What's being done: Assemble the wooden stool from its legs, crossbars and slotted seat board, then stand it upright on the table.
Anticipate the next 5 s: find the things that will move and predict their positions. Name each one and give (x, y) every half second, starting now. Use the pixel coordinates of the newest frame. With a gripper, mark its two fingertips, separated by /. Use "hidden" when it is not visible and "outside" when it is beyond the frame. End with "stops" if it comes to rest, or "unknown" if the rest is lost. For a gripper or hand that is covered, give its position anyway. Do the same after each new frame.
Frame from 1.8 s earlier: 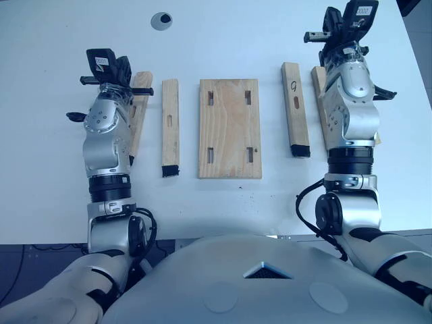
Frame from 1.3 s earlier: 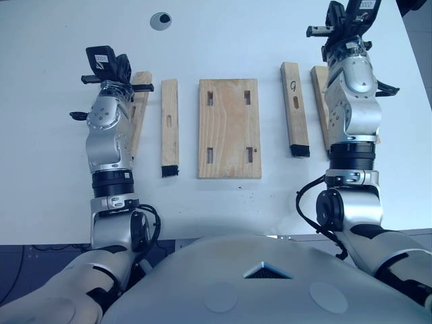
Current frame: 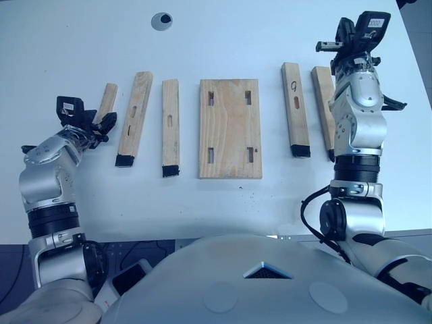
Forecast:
plain wooden crossbar: (104, 109) (106, 109) (149, 65) (213, 11) (238, 29) (243, 30) (303, 39) (360, 61) (363, 78) (362, 79) (358, 82)
left gripper: (93, 111)/(115, 113) (97, 115)/(113, 117) (140, 67)/(157, 71) (205, 6)/(224, 15) (226, 33)/(241, 44) (226, 38)/(240, 49) (189, 37)/(208, 46) (151, 35)/(175, 41) (151, 41)/(175, 46) (154, 48)/(178, 52) (154, 55)/(177, 59)
right gripper: (342, 18)/(352, 20) (345, 16)/(354, 18) (305, 8)/(318, 10) (249, 0)/(269, 0) (253, 0)/(268, 0) (254, 0)/(267, 0) (322, 9)/(334, 10) (383, 31)/(395, 33) (384, 50)/(395, 52) (383, 51)/(395, 54) (381, 56)/(392, 58)

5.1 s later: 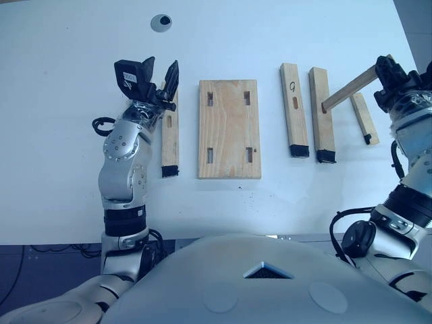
plain wooden crossbar: (357, 83) (352, 87) (348, 85) (349, 89) (352, 97) (327, 101) (335, 97) (337, 93) (320, 38) hidden (260, 3)
wooden leg with black tip: (322, 115) (320, 115) (323, 115) (328, 115) (329, 122) (317, 124) (318, 123) (319, 120) (306, 64) (275, 23) (251, 34)
left gripper: (154, 57)/(177, 60) (154, 58)/(177, 62) (162, 57)/(185, 61) (163, 57)/(186, 62) (149, 73)/(171, 73) (144, 77)/(166, 75) (144, 78)/(166, 76) (145, 79)/(167, 77) (146, 36)/(174, 36) (178, 3)/(211, 4) (162, 0)/(196, 0)
right gripper: (380, 57)/(391, 59) (374, 61)/(385, 63) (362, 59)/(378, 65) (358, 67)/(373, 71) (319, 124)/(339, 118) (317, 138)/(330, 130) (317, 136)/(333, 128) (322, 138)/(340, 128) (311, 92)/(330, 81) (285, 59)/(302, 40) (271, 77)/(283, 55)

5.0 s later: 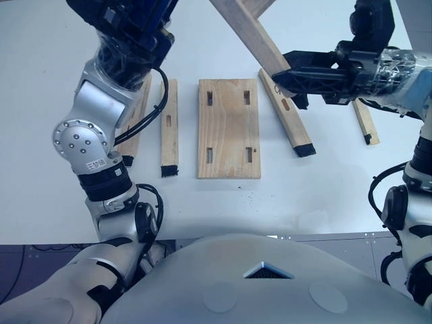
slotted wooden seat board: (229, 129) (229, 129) (229, 129) (229, 129) (229, 129) (230, 128) (233, 125) (235, 119) (234, 100) (234, 96) (234, 96)
plain wooden crossbar: (260, 3) (260, 3) (205, 24) (219, 78) (224, 108) (224, 120) (235, 129) (244, 130) (243, 102) (243, 96) (243, 96)
wooden leg with black tip: (251, 34) (254, 32) (162, 54) (170, 91) (169, 113) (166, 123) (179, 127) (189, 124) (189, 98) (190, 92) (190, 92)
wooden leg with black tip: (134, 119) (134, 119) (134, 119) (134, 119) (134, 119) (134, 119) (134, 119) (134, 119) (134, 119) (131, 119) (123, 110)
left gripper: (162, 0)/(196, 0) (172, 0)/(192, 0) (112, 0)/(132, 0) (144, 47)/(160, 59) (156, 78)/(167, 99) (158, 95)/(164, 124) (176, 104)/(182, 135) (186, 111)/(192, 142) (162, 106)/(173, 132) (129, 122)/(145, 132) (111, 125)/(127, 131)
right gripper: (271, 77)/(283, 55) (278, 84)/(288, 59) (292, 28)/(301, 22) (310, 8)/(317, 6) (318, 7)/(323, 5) (318, 18)/(322, 15) (318, 31)/(322, 28) (319, 41)/(321, 37) (318, 34)/(321, 31) (324, 36)/(328, 33) (327, 23)/(331, 20)

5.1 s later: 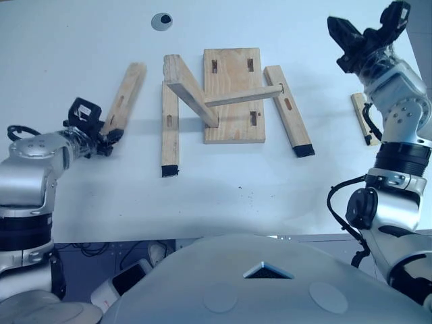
slotted wooden seat board: (234, 96) (234, 96) (234, 96) (234, 96) (234, 96) (233, 96) (232, 95) (228, 97) (224, 98) (220, 95) (215, 93)
plain wooden crossbar: (243, 96) (243, 96) (243, 96) (243, 96) (243, 96) (242, 96) (240, 95) (239, 97) (235, 97) (230, 92) (221, 89)
wooden leg with black tip: (190, 92) (190, 92) (190, 92) (190, 92) (190, 92) (189, 92) (187, 91) (186, 97) (183, 100) (179, 96) (174, 93)
wooden leg with black tip: (121, 108) (177, 3) (226, 12) hidden (262, 27) (297, 57) (299, 68) (298, 73) (292, 74) (284, 71) (272, 68)
left gripper: (108, 125)/(124, 131) (186, 0)/(199, 0) (226, 0)/(242, 16) outside outside outside outside (206, 0)/(220, 0) (232, 33)/(242, 66) (238, 80)/(242, 100) (230, 80)/(234, 99)
right gripper: (327, 20)/(331, 16) outside outside outside outside (298, 45)/(303, 25) (299, 70)/(300, 44) (299, 80)/(296, 52) (294, 84)/(290, 56) (285, 80)/(282, 52) (272, 76)/(271, 49)

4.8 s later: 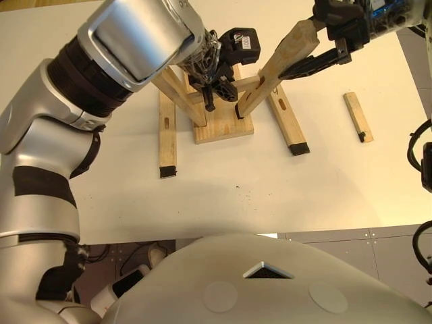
slotted wooden seat board: (217, 94) (212, 92) (205, 91) (200, 91) (199, 90) (210, 98) (218, 104) (219, 106) (219, 109) (219, 111) (210, 117)
plain wooden crossbar: (225, 90) (216, 88) (206, 89) (197, 90) (195, 89) (181, 86) (171, 80) (171, 73) (170, 67) (170, 61) (203, 39)
wooden leg with black tip: (176, 93) (171, 92) (162, 91) (148, 88) (143, 84) (142, 62) (145, 43) (147, 48) (144, 60) (140, 73) (165, 37)
wooden leg with black tip: (277, 70) (263, 67) (251, 66) (244, 67) (243, 66) (214, 93) (190, 109) (187, 89) (188, 60) (189, 30) (242, 35)
wooden leg with black tip: (167, 130) (166, 130) (165, 131) (164, 130) (165, 129) (153, 128) (145, 128) stops
wooden leg marked 9: (283, 110) (282, 110) (282, 110) (285, 109) (288, 109) (289, 110) (291, 110) stops
left gripper: (233, 81)/(236, 100) (226, 78)/(230, 97) (220, 79)/(226, 103) outside outside (129, 68)/(134, 74) (152, 97)/(156, 102) (163, 123)/(166, 127) (166, 125)/(169, 129) (170, 128)/(173, 131) (176, 94)/(179, 97)
right gripper: (278, 77)/(277, 50) (262, 75)/(262, 47) (244, 82)/(244, 44) outside outside (236, 78)/(240, 62) (237, 83)/(240, 78) (252, 74)/(254, 69) (255, 67)/(258, 63) (258, 61)/(261, 57) (240, 119)/(243, 115)

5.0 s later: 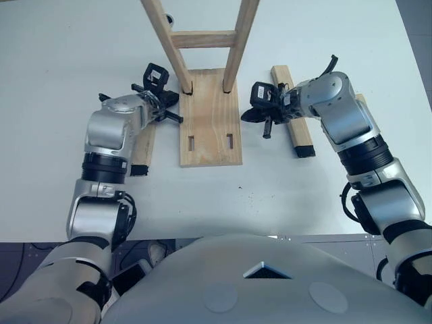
plain wooden crossbar: (203, 39) (216, 34) stops
wooden leg with black tip: (165, 37) (182, 32) stops
wooden leg with black tip: (242, 35) (255, 32) stops
wooden crossbar with black patch: (365, 119) (365, 119) (365, 119) (363, 119) (360, 107) hidden hidden hidden hidden hidden hidden
left gripper: (176, 94)/(179, 97) (159, 82)/(163, 86) (82, 69)/(88, 68) (80, 64)/(87, 63) (93, 18)/(121, 18) (175, 0)/(210, 0) outside outside outside outside outside
right gripper: (240, 119)/(243, 115) (297, 59)/(306, 50) (340, 108)/(358, 95) (352, 134)/(373, 123) (356, 119)/(372, 112) outside outside (277, 0)/(287, 0) (285, 0)/(295, 0) outside outside

